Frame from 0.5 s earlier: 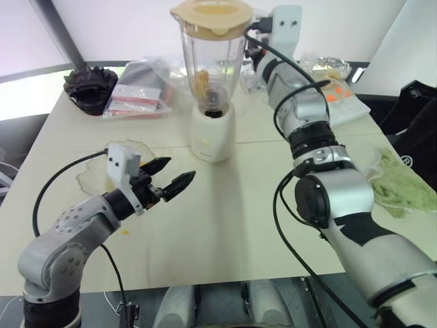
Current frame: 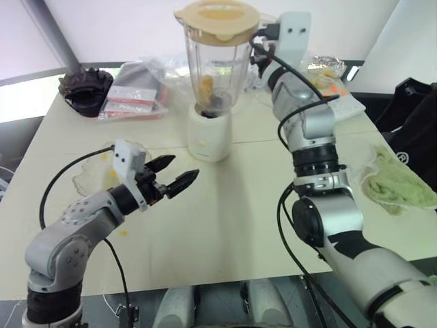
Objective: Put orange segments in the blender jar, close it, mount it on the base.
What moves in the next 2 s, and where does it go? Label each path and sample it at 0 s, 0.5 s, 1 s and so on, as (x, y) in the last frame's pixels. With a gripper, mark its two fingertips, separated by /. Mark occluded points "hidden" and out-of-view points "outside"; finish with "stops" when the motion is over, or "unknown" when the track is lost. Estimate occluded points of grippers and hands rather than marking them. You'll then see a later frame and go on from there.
clear blender jar with yellow lid: (218, 53) (208, 55) (210, 55) (211, 61) (211, 65)
right gripper: (255, 40)/(265, 37) (243, 42)/(253, 39) (245, 42)/(255, 39) (245, 49)/(254, 46) (244, 53)/(253, 50)

